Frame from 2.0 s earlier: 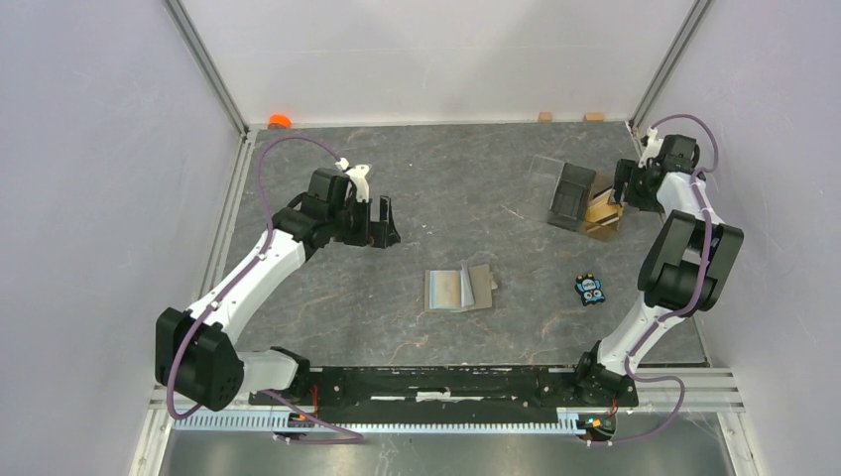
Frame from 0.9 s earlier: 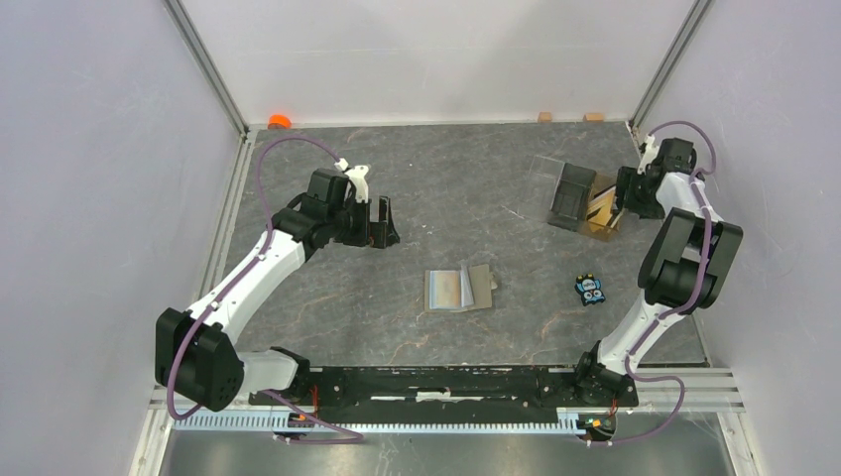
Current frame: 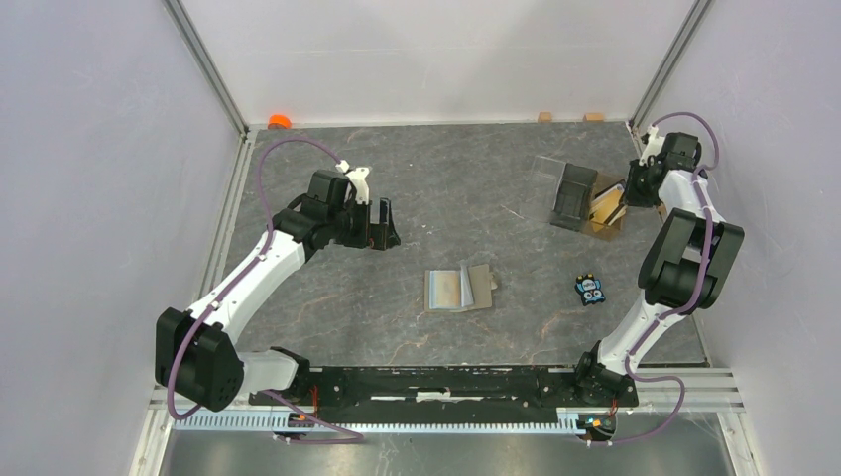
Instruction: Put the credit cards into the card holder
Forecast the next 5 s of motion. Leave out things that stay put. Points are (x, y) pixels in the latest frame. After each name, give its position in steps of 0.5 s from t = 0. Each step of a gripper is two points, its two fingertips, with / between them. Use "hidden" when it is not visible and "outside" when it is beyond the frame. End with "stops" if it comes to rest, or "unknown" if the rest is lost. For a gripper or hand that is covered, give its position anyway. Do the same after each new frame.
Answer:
orange credit card with black stripe: (607, 205) (615, 200) (575, 163) (470, 233) (444, 272) (440, 278) (439, 275) (443, 271) (453, 279) (461, 282) (467, 283)
robot's left gripper: (368, 238)/(398, 241) (368, 238)/(398, 241) (375, 238)/(402, 242) (405, 247)/(424, 260) (428, 275)/(437, 289) (435, 284)/(435, 284) (436, 280)/(436, 280) (426, 268)/(437, 275) (413, 283)/(433, 282) (416, 290)/(437, 289) (420, 284)/(438, 284)
robot's right gripper: (624, 202)/(628, 203) (632, 192)/(632, 192) (588, 156)/(588, 156) (474, 223)/(474, 223) (449, 257)/(449, 257) (445, 264)/(445, 263) (447, 272)/(450, 263) (447, 267)/(447, 267) (460, 287)/(460, 287) (469, 290)/(469, 290) (473, 287)/(473, 287)

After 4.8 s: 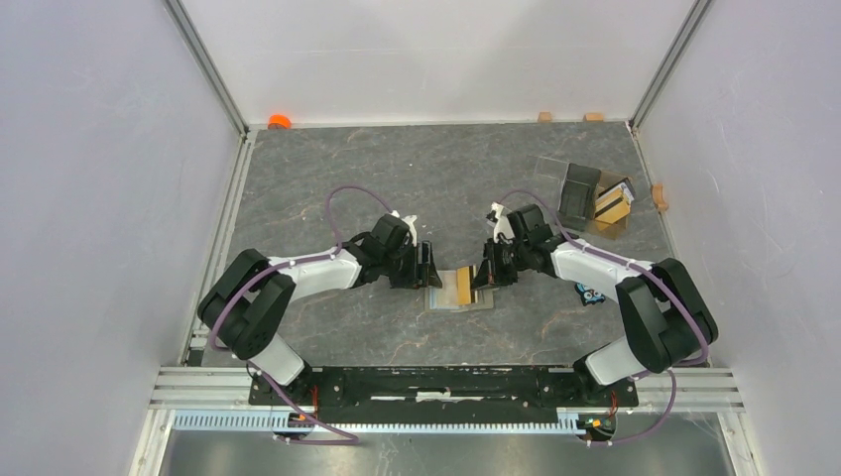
orange credit card with black stripe: (467, 284) (468, 282) (468, 281) (467, 282) (466, 286) (464, 289) (460, 291) (456, 292) (440, 291) (446, 289) (451, 288)
robot's left gripper: (420, 285)/(441, 285) (421, 283)/(437, 284) (422, 283)/(435, 284) (423, 283)/(434, 284) (423, 283)/(434, 284) (423, 284)/(433, 284) (424, 284)/(431, 284) (424, 284)/(431, 284) (420, 280)/(426, 281) (416, 283)/(433, 284) (405, 277)/(431, 278)
robot's right gripper: (472, 287)/(472, 287) (475, 282)/(475, 282) (473, 286)/(473, 286) (472, 284)/(472, 284) (473, 289)/(473, 289) (471, 292)/(471, 292) (467, 294)/(467, 294) (464, 295)/(464, 295) (446, 295)/(447, 295) (443, 288)/(455, 288) (448, 273)/(470, 267)

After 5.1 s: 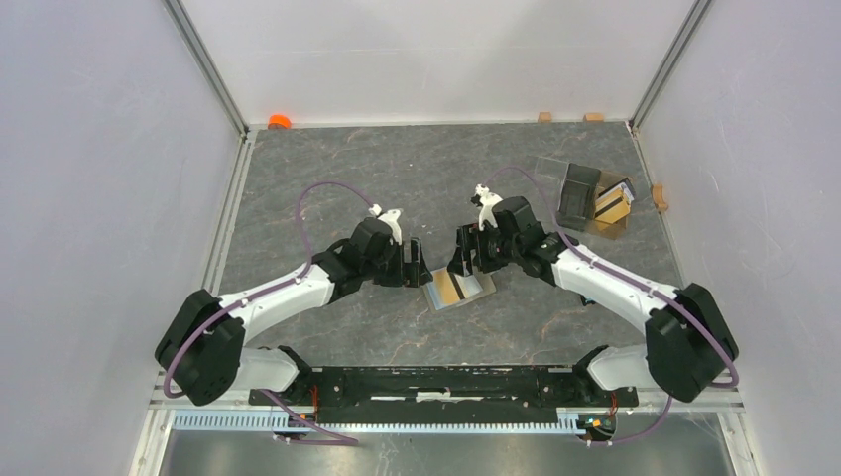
orange credit card with black stripe: (451, 288) (451, 288) (450, 288) (449, 287) (448, 287) (447, 286) (447, 285) (444, 285) (441, 284) (439, 283) (434, 280)
robot's left gripper: (404, 276)/(431, 277) (408, 283)/(431, 282) (414, 287)/(431, 285) (421, 288)/(434, 286) (421, 288)/(434, 286) (407, 291)/(429, 285) (403, 291)/(426, 284) (405, 291)/(427, 284) (410, 291)/(431, 284) (420, 293)/(427, 290) (423, 280)/(423, 280)
robot's right gripper: (449, 268)/(471, 262) (451, 272)/(465, 269) (450, 284)/(464, 279) (449, 293)/(462, 288) (442, 292)/(457, 286) (445, 267)/(471, 254) (470, 277)/(496, 267) (470, 279)/(486, 274) (480, 285)/(480, 285) (479, 284)/(479, 284) (469, 290)/(469, 290)

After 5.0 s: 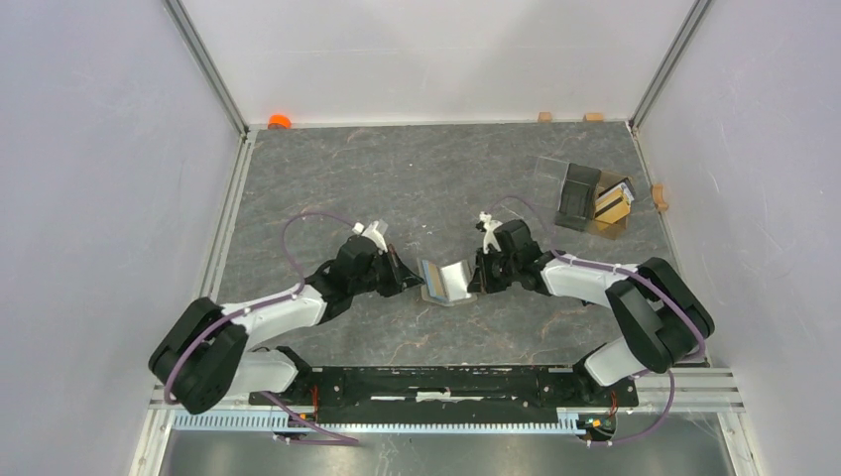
grey card holder with clear sleeves: (447, 283) (423, 292) (405, 303) (406, 314) (408, 308) stops
robot's left gripper: (423, 280)/(423, 280) (406, 277)/(406, 277) (384, 288)/(384, 288) (375, 314)/(375, 314) (379, 309)/(379, 309) (380, 313)/(380, 313) stops
robot's right gripper: (469, 289)/(469, 289) (453, 295)/(471, 286) (450, 299)/(468, 286) (445, 306)/(456, 298) (433, 302)/(442, 297) (429, 304)/(437, 300) (430, 309)/(437, 306) (427, 310)/(431, 309) (422, 302)/(429, 299) (417, 307)/(422, 304) (412, 307)/(417, 303)

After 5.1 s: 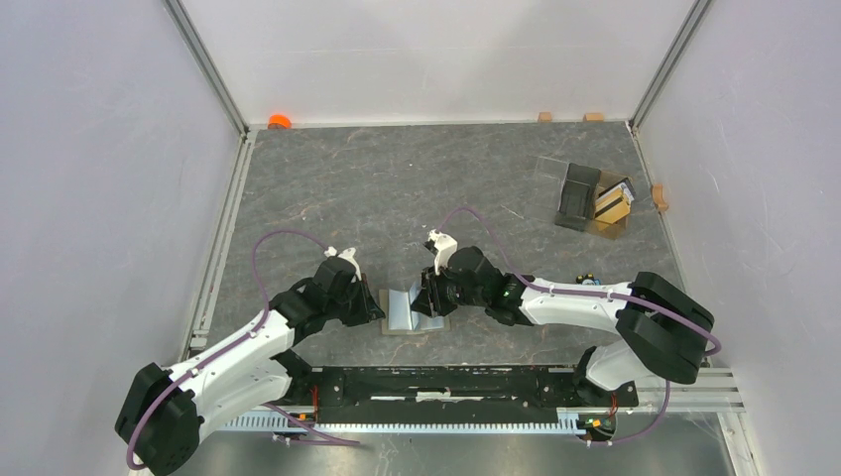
robot's left gripper: (383, 315)/(383, 315) (383, 315)/(383, 315) (383, 315)/(383, 315) (383, 316)/(383, 316) (383, 316)/(383, 316) (383, 316)/(383, 316) (383, 317)/(383, 317) (382, 318)/(382, 318) (378, 320)/(382, 319) (355, 288)/(385, 280) (346, 246)/(378, 242)
robot's right gripper: (412, 307)/(417, 304) (413, 307)/(415, 306) (412, 308)/(414, 307) (412, 308)/(412, 308) (410, 308)/(410, 308) (413, 306)/(415, 305) (410, 307)/(412, 306) (409, 308)/(411, 306) (455, 309)/(467, 304) (498, 244)/(532, 237) (588, 203)/(624, 209)

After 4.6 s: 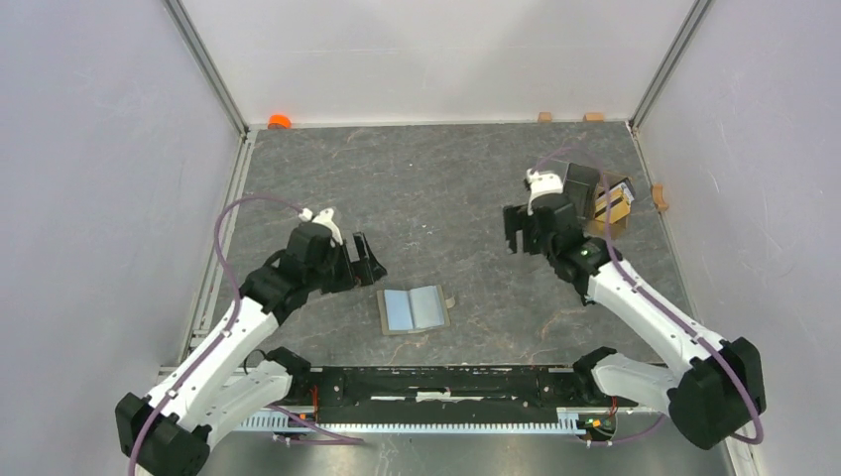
orange credit card with black stripe: (611, 205) (611, 208) (611, 210) (616, 210) (624, 210) (635, 207) (586, 191) (487, 224) (438, 272) (429, 265) (424, 253)
robot's left gripper: (353, 278)/(384, 271) (345, 242)/(377, 240) (342, 239)/(374, 237) (343, 239)/(375, 237) (344, 240)/(375, 238) (345, 240)/(376, 238) (357, 247)/(385, 247) (407, 259)/(426, 273) (428, 281)/(431, 285) (428, 280)/(428, 280) (427, 267)/(427, 267)
robot's right gripper: (510, 235)/(545, 229) (596, 204)/(631, 212) (609, 211)/(643, 216) (614, 202)/(642, 206) (635, 203)/(649, 206) (648, 197)/(648, 197) (630, 162)/(630, 162) (470, 204)/(470, 204) (428, 257)/(428, 257) (428, 256)/(437, 236) (430, 245)/(431, 240)

